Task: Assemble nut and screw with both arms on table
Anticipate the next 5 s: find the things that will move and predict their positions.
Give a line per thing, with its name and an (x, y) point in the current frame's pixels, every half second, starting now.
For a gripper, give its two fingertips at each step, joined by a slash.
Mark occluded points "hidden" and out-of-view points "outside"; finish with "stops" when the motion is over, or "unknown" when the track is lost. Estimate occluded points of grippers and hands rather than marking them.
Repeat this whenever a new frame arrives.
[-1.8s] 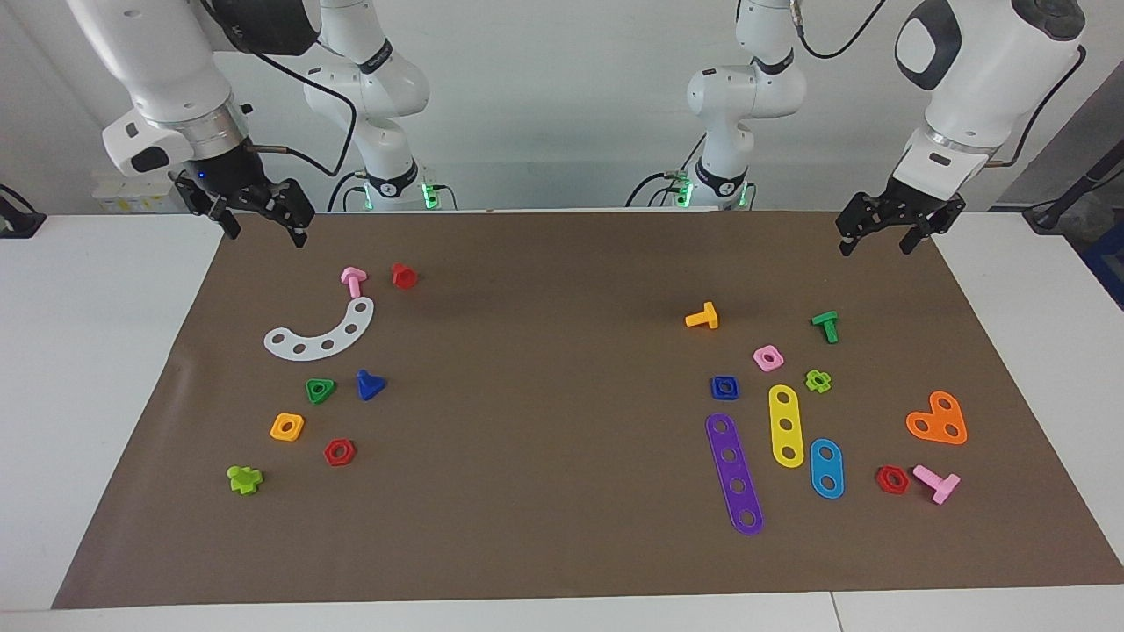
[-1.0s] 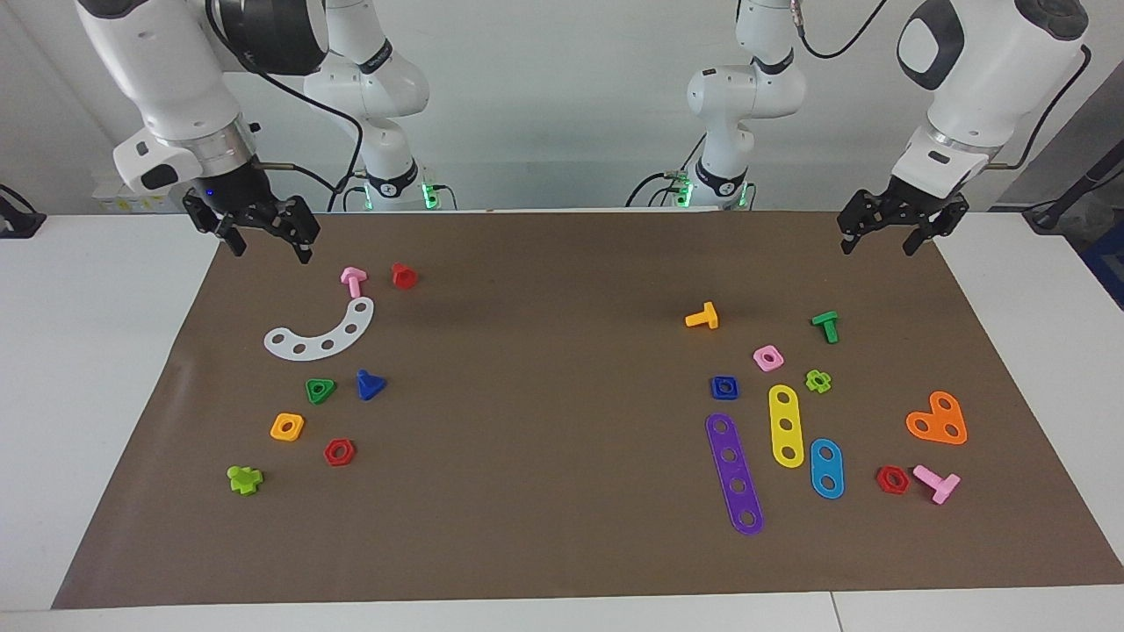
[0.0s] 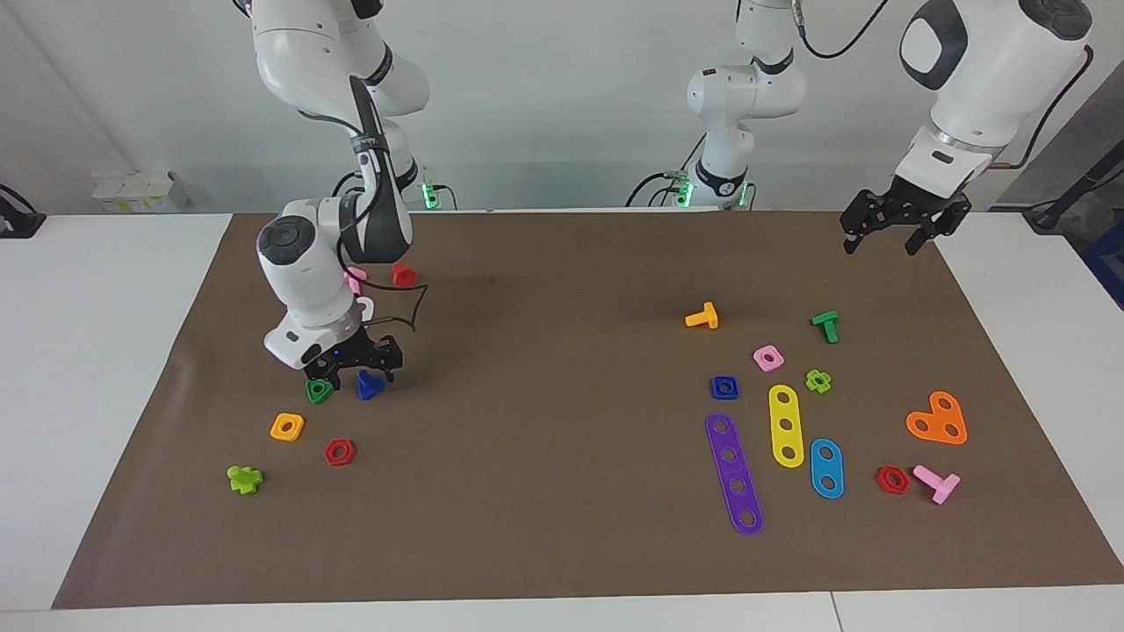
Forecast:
blue triangular-head screw: (371, 384) (371, 384) (371, 384) (372, 381) (435, 363) (524, 354) (574, 364) (576, 371) stops
robot's left gripper: (853, 249)/(911, 249) (853, 249)/(911, 249) (853, 249)/(911, 249) (853, 249)/(911, 249) (851, 249)/(909, 249) (851, 249)/(909, 249) (833, 253)/(890, 255) (789, 306)/(841, 309) (744, 357)/(791, 360) (710, 392)/(751, 395) (711, 388)/(746, 390)
robot's right gripper: (339, 386)/(388, 379) (354, 388)/(379, 384) (360, 387)/(373, 385) (361, 387)/(371, 386) (408, 362)/(419, 362) (523, 353)/(534, 354) (567, 364)/(578, 366) (566, 372)/(584, 375) (516, 359)/(566, 369) (386, 328)/(441, 341) (294, 285)/(350, 295)

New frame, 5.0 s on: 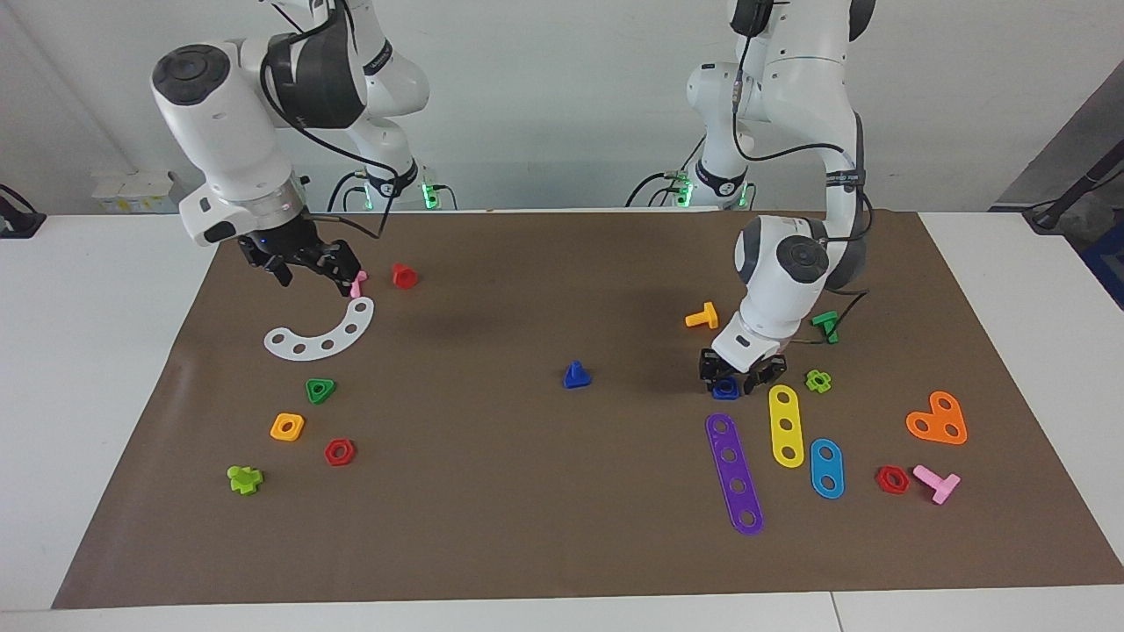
blue square nut: (724, 388) (724, 388) (724, 388) (708, 383) (650, 367) (597, 362) (586, 362) (578, 362) stops
robot's left gripper: (711, 388)/(745, 390) (711, 385)/(741, 387) (715, 386)/(738, 387) (707, 384)/(731, 385) (637, 365)/(661, 364) (580, 360)/(604, 358) (564, 360)/(588, 358) stops
robot's right gripper: (289, 282)/(345, 292) (222, 255)/(278, 261) (209, 239)/(273, 244) (220, 235)/(285, 240) stops

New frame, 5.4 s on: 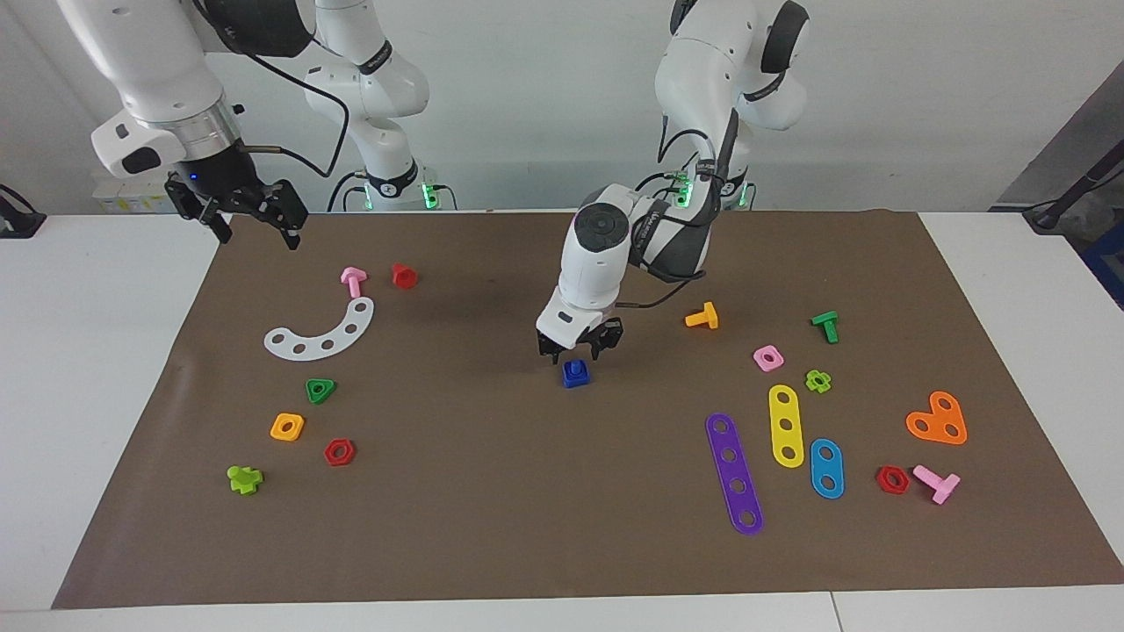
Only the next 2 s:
robot's left gripper: (555, 361)/(591, 356) (620, 370)/(656, 362) (763, 337)/(802, 334) (824, 287)/(866, 283) (828, 247)/(884, 242)

